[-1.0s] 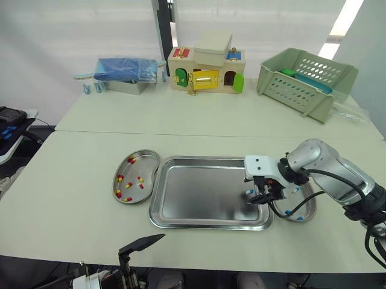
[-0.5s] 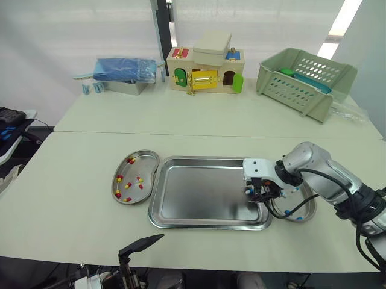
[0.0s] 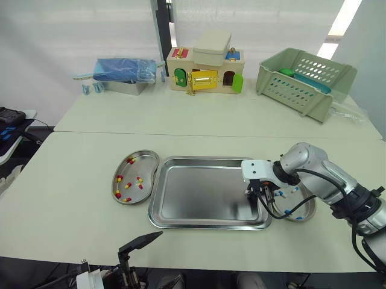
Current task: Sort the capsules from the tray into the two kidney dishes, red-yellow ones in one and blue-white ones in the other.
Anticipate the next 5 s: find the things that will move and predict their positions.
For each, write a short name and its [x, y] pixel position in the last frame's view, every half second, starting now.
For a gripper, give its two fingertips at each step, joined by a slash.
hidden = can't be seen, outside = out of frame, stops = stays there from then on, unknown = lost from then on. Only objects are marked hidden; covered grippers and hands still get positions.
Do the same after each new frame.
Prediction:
blue-white capsule: [249, 191] [255, 194] [291, 198] [288, 205] [289, 207] [286, 205] stops
left gripper: [163, 232]/[182, 275] [164, 228]/[179, 274] [172, 220]/[180, 269] [175, 216]/[183, 265] [149, 198]/[163, 234] [59, 173]/[85, 192] [36, 168]/[64, 183] [66, 179]/[87, 196] [132, 198]/[150, 227] [162, 216]/[183, 253] [166, 218]/[188, 256]
right gripper: [247, 195]/[246, 191] [253, 196]/[252, 192] [290, 201]/[291, 194] [290, 205]/[293, 191] [303, 204]/[309, 182] [325, 197]/[336, 178] [330, 193]/[342, 176] [328, 194]/[337, 172] [277, 188]/[275, 164] [254, 189]/[249, 165] [245, 193]/[240, 171]

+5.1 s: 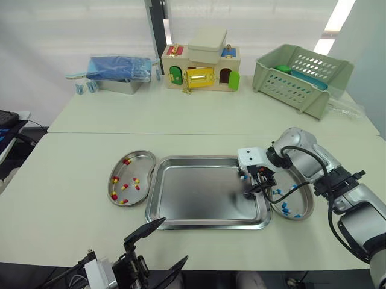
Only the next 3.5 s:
blue-white capsule: [244, 177] [244, 178] [244, 179] [255, 178] [283, 175] [294, 188] [303, 213] [304, 214]
left gripper: [166, 217]/[188, 255] [164, 220]/[186, 258] [164, 219]/[185, 257] [167, 218]/[184, 258] [170, 221]/[184, 264] [177, 216]/[186, 261] [175, 214]/[187, 255] [129, 169]/[150, 193]
right gripper: [243, 194]/[238, 172] [244, 184]/[242, 175] [243, 182]/[242, 177] [254, 180]/[253, 176] [282, 178]/[282, 173] [293, 190]/[293, 185] [295, 204]/[295, 177] [317, 203]/[321, 179]

